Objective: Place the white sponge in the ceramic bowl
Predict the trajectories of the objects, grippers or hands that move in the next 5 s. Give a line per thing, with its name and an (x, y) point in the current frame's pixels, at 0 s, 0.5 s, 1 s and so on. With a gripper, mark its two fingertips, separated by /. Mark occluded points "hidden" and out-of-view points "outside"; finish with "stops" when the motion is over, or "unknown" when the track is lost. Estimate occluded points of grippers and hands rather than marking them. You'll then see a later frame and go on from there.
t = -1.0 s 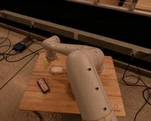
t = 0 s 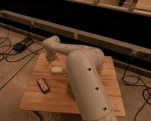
white sponge: (57, 70) (57, 70) (57, 70) (57, 70) (57, 70) (57, 70) (57, 70) (57, 70) (57, 70) (55, 72) (57, 74)
robot's right gripper: (46, 69)/(57, 62) (46, 69)/(57, 62) (46, 69)/(57, 62) (48, 70)/(58, 62) (49, 74)/(58, 65) (51, 75)/(60, 67) (51, 75)/(60, 66) (52, 75)/(58, 69) (54, 72)/(55, 71) (52, 71)/(52, 71) (54, 74)/(55, 73)

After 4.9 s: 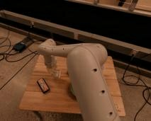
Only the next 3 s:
white sponge: (55, 73) (63, 78) (70, 82) (77, 87) (80, 87) stops
robot's right gripper: (53, 73)/(54, 72) (59, 78)/(60, 77) (68, 81)/(69, 80) (72, 85)/(79, 83) (72, 86)/(86, 82) (72, 85)/(87, 81) (71, 83)/(86, 78)

